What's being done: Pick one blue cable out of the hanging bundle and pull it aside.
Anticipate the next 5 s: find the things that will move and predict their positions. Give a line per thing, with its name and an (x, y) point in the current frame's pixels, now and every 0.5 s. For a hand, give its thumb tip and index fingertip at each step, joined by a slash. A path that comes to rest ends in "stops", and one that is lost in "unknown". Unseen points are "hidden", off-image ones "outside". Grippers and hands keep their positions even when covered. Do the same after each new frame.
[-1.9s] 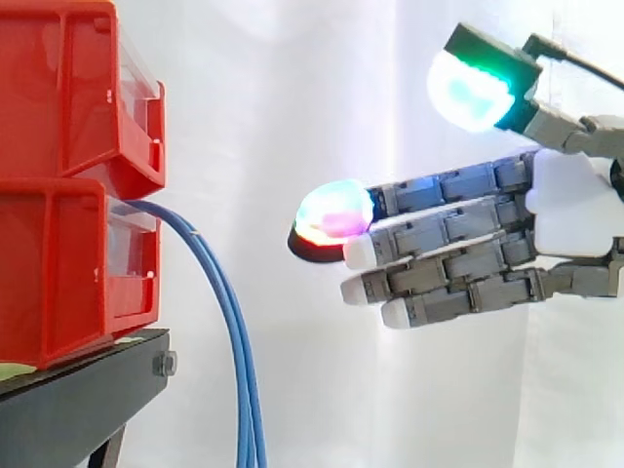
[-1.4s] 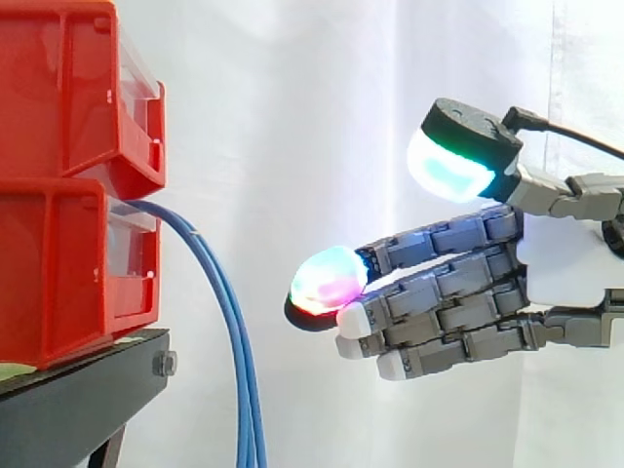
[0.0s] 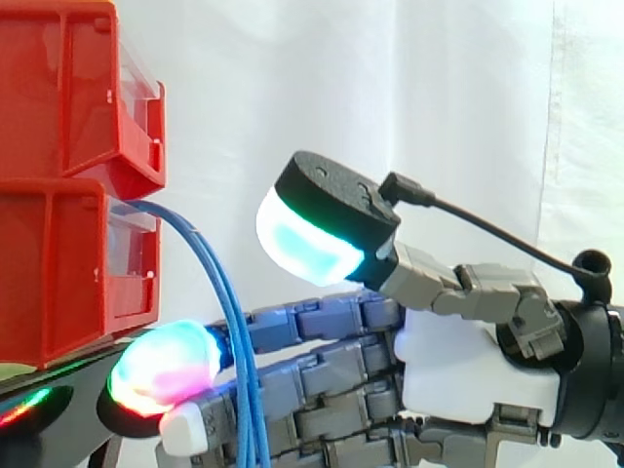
blue cable: (236, 304) (271, 295) (304, 268) (299, 266) (278, 288) (278, 289) (275, 291) (272, 294) (278, 293) (286, 292) (286, 285)
blue cable: (231, 308) (266, 298) (299, 271) (294, 269) (276, 289) (273, 292) (264, 297) (255, 302) (263, 299) (275, 293) (276, 293)
blue cable: (228, 310) (261, 301) (292, 275) (290, 271) (274, 290) (270, 293) (259, 298) (248, 304) (254, 303) (265, 299) (240, 305)
five-fingered robot hand: (290, 252)/(156, 366) (292, 259)/(205, 313) (301, 223)/(239, 262) (301, 217)/(245, 268) (292, 249)/(238, 301) (286, 253)/(240, 303) (281, 260)/(239, 304) (276, 268)/(239, 305) (280, 260)/(241, 295) (287, 248)/(245, 283) (316, 281)/(254, 288)

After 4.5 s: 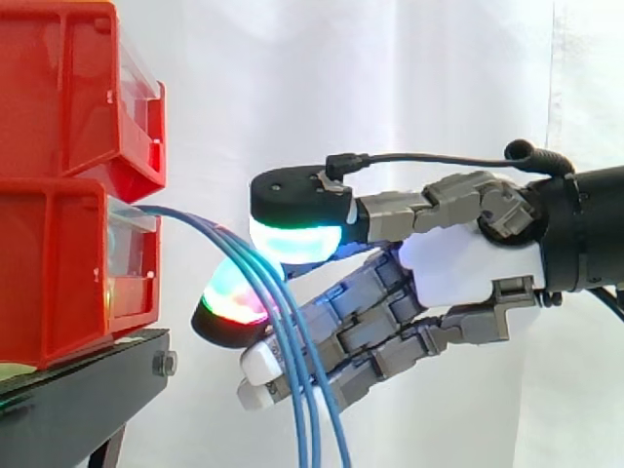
blue cable: (286, 292) (286, 285) (297, 282) (299, 282) (298, 283) (302, 274) (309, 263) (315, 253) (326, 246) (333, 240) (337, 240)
blue cable: (275, 293) (276, 293) (286, 289) (287, 288) (284, 289) (291, 280) (299, 269) (308, 257) (317, 251) (323, 248) (326, 249)
blue cable: (265, 299) (240, 305) (234, 306) (232, 307) (231, 307) (227, 308) stops
five-fingered robot hand: (287, 248)/(245, 283) (316, 281)/(254, 288) (304, 253)/(262, 284) (300, 237)/(264, 283) (301, 226)/(264, 283) (309, 226)/(268, 272) (318, 227)/(273, 260) (327, 229)/(278, 247) (344, 233)/(290, 240) (334, 195)/(294, 237) (324, 178)/(297, 238)

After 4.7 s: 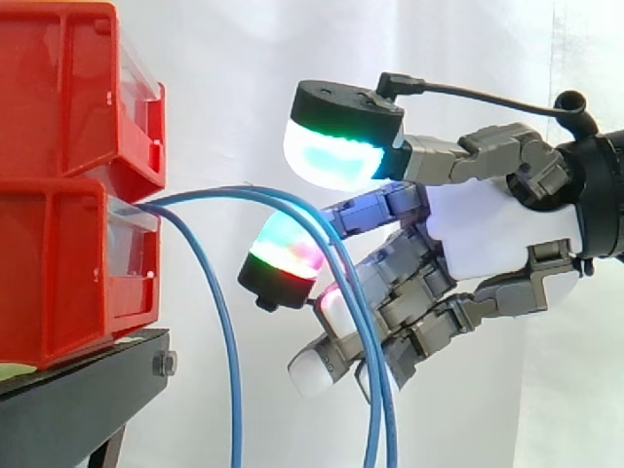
blue cable: (334, 239) (339, 241) (343, 243) (353, 251) (362, 258) (365, 261) (357, 269) (327, 314) (334, 276) stops
blue cable: (324, 248) (328, 249) (332, 251) (287, 274) (241, 298) (221, 308) stops
five-fingered robot hand: (323, 169)/(294, 237) (325, 185)/(298, 239) (327, 201)/(301, 241) (346, 220)/(319, 258) (366, 240)/(336, 276) (372, 247)/(342, 283) (375, 262)/(346, 298) (396, 341)/(369, 372) (372, 294)/(345, 323) (367, 286)/(338, 315) (367, 286)/(338, 315)

